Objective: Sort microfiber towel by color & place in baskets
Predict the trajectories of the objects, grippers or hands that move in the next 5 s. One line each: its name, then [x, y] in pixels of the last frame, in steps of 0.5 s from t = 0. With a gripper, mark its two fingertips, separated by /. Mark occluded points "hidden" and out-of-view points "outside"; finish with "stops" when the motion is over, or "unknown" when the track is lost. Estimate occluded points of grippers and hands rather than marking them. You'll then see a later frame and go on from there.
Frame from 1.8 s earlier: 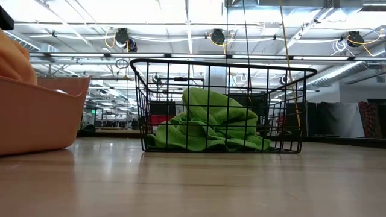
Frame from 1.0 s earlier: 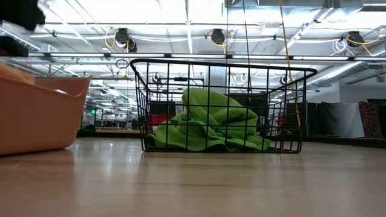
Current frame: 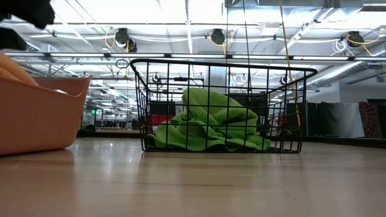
orange microfiber towel: [12, 89] [12, 89] [13, 91] [15, 93] [16, 95] stops
robot's left gripper: outside outside outside [4, 120]/[3, 120] [69, 43]/[69, 43] [156, 10]/[155, 10] [152, 45]/[152, 44] [125, 54]/[125, 54] [111, 59]/[110, 59] [101, 60]/[101, 60] [93, 57]/[93, 57]
robot's right gripper: outside outside outside outside outside [314, 1]/[314, 1] [315, 27]/[315, 27] [316, 46]/[316, 46] [320, 41]/[320, 41] [316, 47]/[316, 47] [312, 48]/[312, 49]

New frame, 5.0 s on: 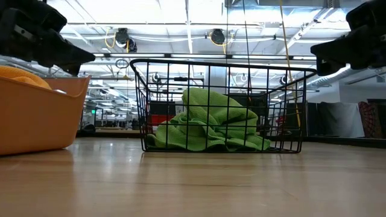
robot's left gripper: [93, 57]/[93, 57] [91, 55]/[90, 55] [93, 49]/[92, 49] stops
robot's right gripper: [312, 48]/[312, 49] [310, 48]/[310, 48] [304, 50]/[304, 50] [297, 49]/[297, 49] [299, 57]/[299, 57] [304, 55]/[304, 55] [304, 48]/[304, 48] [304, 56]/[304, 56] stops

